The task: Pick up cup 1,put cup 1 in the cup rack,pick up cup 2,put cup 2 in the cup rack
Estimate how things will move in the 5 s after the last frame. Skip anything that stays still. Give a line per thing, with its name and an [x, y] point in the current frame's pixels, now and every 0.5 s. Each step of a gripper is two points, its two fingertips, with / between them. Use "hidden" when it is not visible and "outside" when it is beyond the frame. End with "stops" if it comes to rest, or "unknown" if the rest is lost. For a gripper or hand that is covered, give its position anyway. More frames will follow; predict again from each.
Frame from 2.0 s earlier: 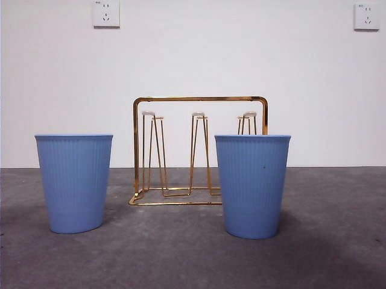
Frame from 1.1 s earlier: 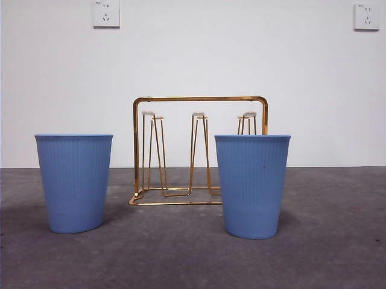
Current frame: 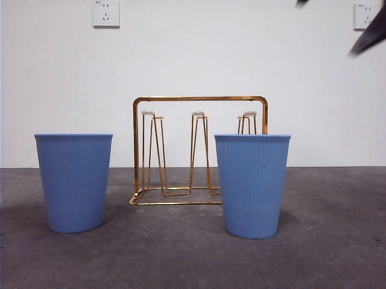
blue ribbed cup: [252, 184] [252, 184] [253, 183] [250, 154] [243, 81] hidden hidden hidden hidden hidden hidden
right gripper: [298, 5]/[350, 55] [255, 123]/[312, 142] [261, 158]/[298, 168] [270, 141]/[285, 147] [267, 75]/[275, 79] outside outside outside outside outside outside

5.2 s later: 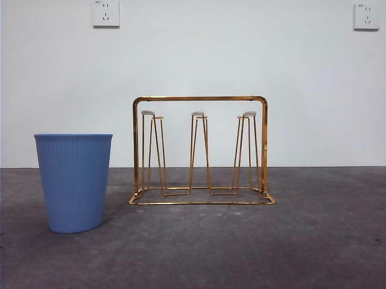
blue ribbed cup: hidden hidden hidden hidden hidden [244, 1] [255, 15] [259, 43] [256, 72] [254, 98] [252, 130]
left gripper: outside outside outside outside outside outside [240, 8]/[279, 0] [239, 31]/[278, 24] [237, 63]/[277, 58] [235, 88]/[275, 85] [233, 117]/[273, 116]

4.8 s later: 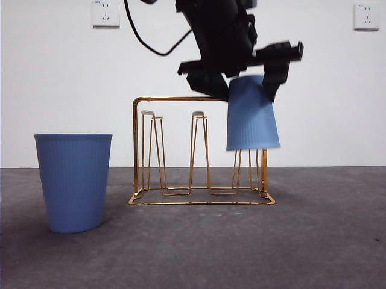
blue ribbed cup: [252, 115] [252, 148] [254, 147] [253, 147] stops
blue ribbed cup: [74, 181] [74, 181] [74, 181] [74, 181] [74, 181] [74, 181] [74, 181] [74, 181] [74, 181] [78, 179] [75, 159]
right gripper: outside outside outside outside outside outside outside [93, 84]/[142, 109] [78, 123]/[130, 138] [96, 165]/[124, 177] [107, 157]/[111, 159]
left gripper: [233, 104]/[273, 102] [233, 132]/[273, 133] [233, 134]/[274, 133] [230, 161]/[284, 160] [235, 151]/[298, 138] outside outside outside outside outside outside

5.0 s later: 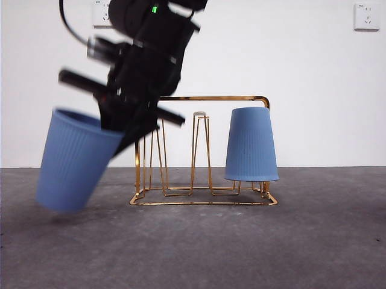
blue ribbed cup: [75, 159] hidden hidden hidden hidden hidden hidden hidden hidden [139, 9] [143, 43]

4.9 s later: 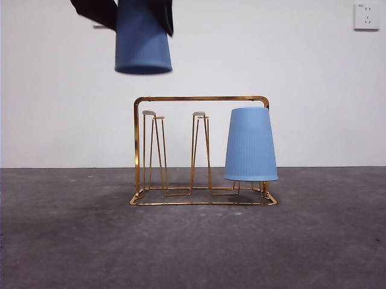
blue ribbed cup: [142, 36] [146, 69] [149, 102] [148, 131] [141, 145] stops
gold wire cup rack: [202, 152] [202, 152] [202, 152] [201, 153] [196, 153] stops
left gripper: [124, 33]/[171, 36] [128, 65]/[175, 71] [132, 98]/[177, 106] [131, 127]/[176, 135] [124, 141]/[169, 150] [119, 154]/[170, 160] [114, 131]/[169, 126] outside outside outside outside

